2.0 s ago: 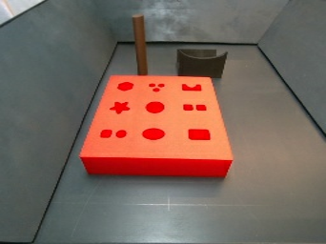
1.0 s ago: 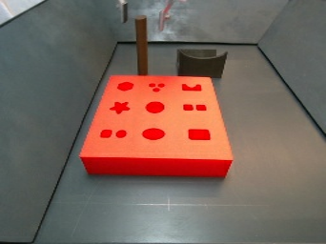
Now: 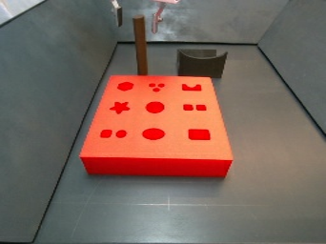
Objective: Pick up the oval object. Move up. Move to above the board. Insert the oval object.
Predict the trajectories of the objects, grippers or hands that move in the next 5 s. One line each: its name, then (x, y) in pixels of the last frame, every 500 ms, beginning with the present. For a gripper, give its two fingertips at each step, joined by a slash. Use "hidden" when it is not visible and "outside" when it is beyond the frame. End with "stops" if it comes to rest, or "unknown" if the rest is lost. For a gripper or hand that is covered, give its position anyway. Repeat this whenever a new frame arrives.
brown oval peg: (141, 48) (139, 48) (139, 47) (140, 41) (140, 22) (147, 1) (148, 0) (151, 0) (156, 0) (157, 0) (158, 3)
gripper: (154, 32)/(123, 27) (146, 30)/(132, 28) (148, 29)/(134, 27) (149, 27)/(134, 25) (149, 2)/(133, 1) outside outside outside outside outside outside

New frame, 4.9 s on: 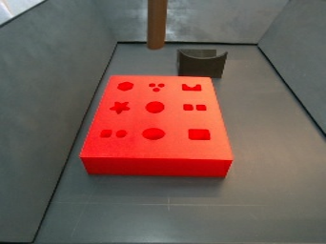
brown oval peg: (158, 0) (156, 16) (155, 31) (158, 43) (161, 55) (171, 68) (181, 80) (167, 86) (160, 89) (159, 89) (157, 90)
gripper: outside outside (165, 7)/outside (167, 32)/(156, 22) (166, 33)/(164, 23) (181, 38)/(179, 28) (187, 63)/(182, 51) (165, 70)/(163, 56) (166, 72)/(164, 59) (174, 72)/(171, 59) (157, 74)/(156, 61)

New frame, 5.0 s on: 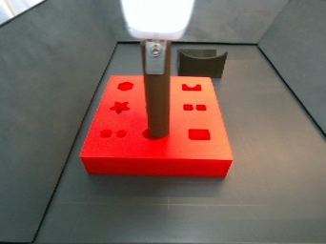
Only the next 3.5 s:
brown oval peg: (157, 90) (157, 90) (157, 89) (155, 91) (153, 93) (150, 95) (149, 108) (149, 112)
gripper: (157, 74)/(156, 61) (144, 77)/(145, 63) (148, 69)/(149, 55) (161, 71)/(162, 58) (147, 79)/(149, 64) (145, 81)/(146, 66) (146, 98)/(149, 84) (145, 100)/(149, 85)

